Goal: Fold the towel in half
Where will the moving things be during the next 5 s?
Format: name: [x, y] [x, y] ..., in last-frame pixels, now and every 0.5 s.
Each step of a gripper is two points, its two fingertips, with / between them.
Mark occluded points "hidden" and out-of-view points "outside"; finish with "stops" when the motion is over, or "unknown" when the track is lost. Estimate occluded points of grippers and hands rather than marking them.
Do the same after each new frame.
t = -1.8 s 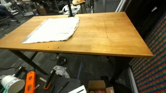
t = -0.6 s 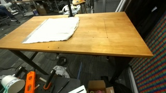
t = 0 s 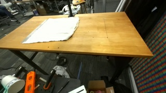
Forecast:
gripper: outside outside [36, 4]/outside [43, 7]/outside [54, 12]/[39, 6] [63, 15]/[49, 11] [69, 21]/[57, 18] [71, 27]/[59, 23] [71, 30]/[60, 27] [70, 31]/[60, 28] [72, 34]/[62, 30]

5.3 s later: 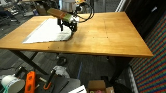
gripper: [72, 35]/[63, 31] [72, 36]/[62, 32] [72, 38]/[62, 34] [72, 38]/[63, 34] [70, 39]/[61, 34] [68, 38]/[59, 33] [67, 38]/[59, 33] [65, 37]/[62, 35] [67, 35]/[65, 34] [65, 33]/[63, 33] [60, 33]/[58, 32]

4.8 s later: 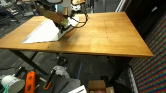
white towel: [52, 30] [51, 30] [50, 30] [49, 30] stops
gripper: [62, 33]/[60, 32] [57, 33]/[55, 32] [52, 33]/[51, 32] [48, 32]/[46, 31] [44, 32]/[42, 32] [40, 31]/[38, 30] [37, 28]/[35, 27] [32, 25]/[30, 24] [33, 27]/[25, 25] [37, 28]/[23, 24] [42, 34]/[30, 29]

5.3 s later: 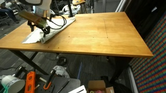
gripper: [44, 37]/[33, 32] [47, 41]/[37, 36] [51, 41]/[41, 35] [55, 39]/[46, 33] [58, 31]/[48, 26] [55, 28]/[45, 26] [47, 30]/[38, 31] [39, 31]/[30, 30] [42, 30]/[33, 29] [47, 32]/[39, 31] [50, 34]/[45, 33]

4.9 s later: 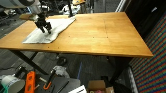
gripper: [50, 33]/[44, 33] [50, 34]/[49, 34] [51, 32]/[50, 31] [49, 27]/[47, 27] [50, 33]/[43, 32] [50, 37]/[44, 36] [48, 37]/[48, 37] [49, 35]/[49, 35] [48, 32]/[48, 32] [44, 32]/[43, 32] [38, 34]/[37, 34]

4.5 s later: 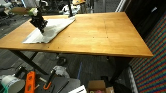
gripper: [43, 33]/[43, 33] [37, 34]/[37, 34] [34, 31]/[34, 30] [43, 22]/[42, 22] [49, 18]/[49, 18] [51, 16]/[51, 15] [55, 19]/[54, 19] [61, 28]/[61, 27] [62, 34]/[60, 33] [65, 28]/[58, 22] [56, 25]/[45, 19]

